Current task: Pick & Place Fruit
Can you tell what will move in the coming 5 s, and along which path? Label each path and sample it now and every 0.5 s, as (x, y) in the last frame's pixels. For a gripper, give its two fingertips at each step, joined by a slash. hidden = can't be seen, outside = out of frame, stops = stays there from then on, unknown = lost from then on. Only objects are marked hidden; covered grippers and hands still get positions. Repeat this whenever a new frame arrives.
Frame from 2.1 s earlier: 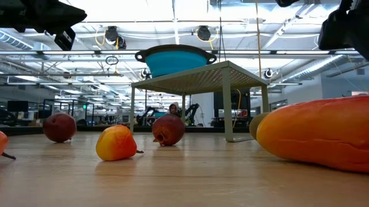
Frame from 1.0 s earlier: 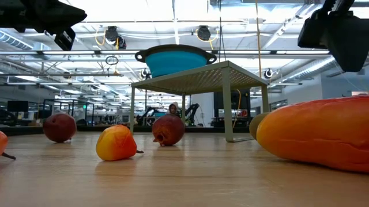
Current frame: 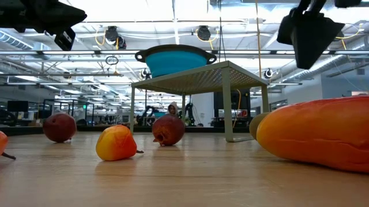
orange papaya: (330, 134) (330, 134) (330, 134) (330, 134) (330, 134) (330, 134) (327, 134) (323, 133) (323, 133) (322, 133) (307, 68)
robot's right gripper: (349, 6)/(309, 63) (354, 3)/(311, 70) (353, 5)/(313, 73) (340, 15)/(307, 75) (351, 84)/(315, 114) (364, 92)/(317, 120) outside/(328, 149) outside/(328, 148) outside/(326, 148) (360, 136)/(329, 145) (330, 63)/(310, 97)

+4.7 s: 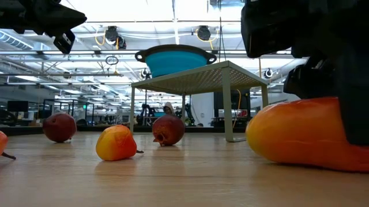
orange papaya: (322, 133) (300, 39) hidden hidden hidden hidden hidden hidden hidden hidden hidden
robot's right gripper: (359, 133)/(329, 143) outside/(272, 43) outside outside outside outside outside outside outside outside outside

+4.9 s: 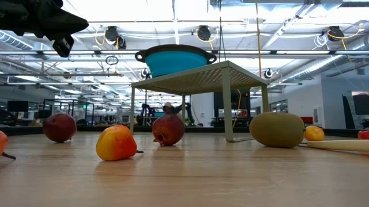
orange papaya: hidden (197, 7) (180, 20) (169, 36) (168, 45) (169, 47) (169, 49) (168, 51) (167, 53) hidden hidden
robot's left gripper: (88, 25)/(87, 23) (89, 27)/(88, 25) (91, 29)/(90, 27) (93, 26)/(92, 24) stops
robot's right gripper: outside (190, 1)/(196, 12) (173, 16)/(179, 25) (161, 33)/(168, 41) (162, 41)/(169, 48) (162, 39)/(170, 49) (161, 41)/(169, 52) (160, 46)/(168, 56) (158, 44)/(168, 56) (158, 43)/(168, 55) (158, 24)/(163, 33)

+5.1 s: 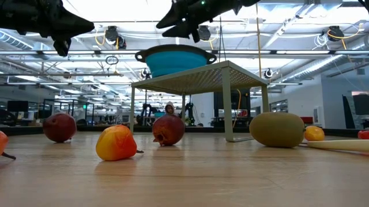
robot's right gripper: (158, 22)/(163, 30) (162, 12)/(163, 12) (204, 2)/(204, 2) outside (283, 8)/(283, 8) (285, 20)/(284, 20) (276, 8)/(276, 8) (283, 13)/(283, 13) (288, 29)/(288, 29) (291, 41)/(291, 41) (291, 51)/(289, 60)

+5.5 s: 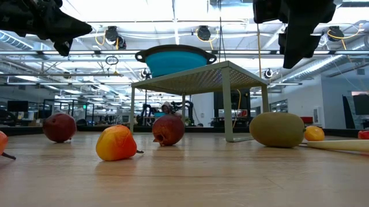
robot's right gripper: (291, 51)/(289, 65) (292, 50)/(289, 65) (291, 50)/(289, 65) (282, 49)/(281, 71) (284, 46)/(280, 73) (284, 44)/(281, 71) (284, 73)/(282, 95) (282, 99)/(283, 114) (277, 100)/(276, 114) (278, 106)/(276, 118) (273, 121)/(272, 129)

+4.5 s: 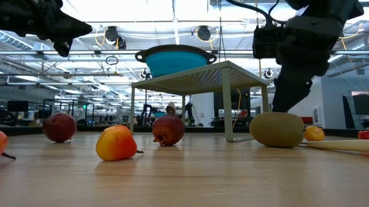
brown kiwi: (277, 130) (277, 130) (276, 129) (278, 117) (263, 59) hidden hidden hidden hidden hidden (203, 1)
robot's right gripper: (277, 104)/(275, 116) (272, 120)/(272, 128) (276, 134)/(275, 138) (282, 135)/(281, 139) (264, 45)/(261, 72) outside outside outside outside outside outside

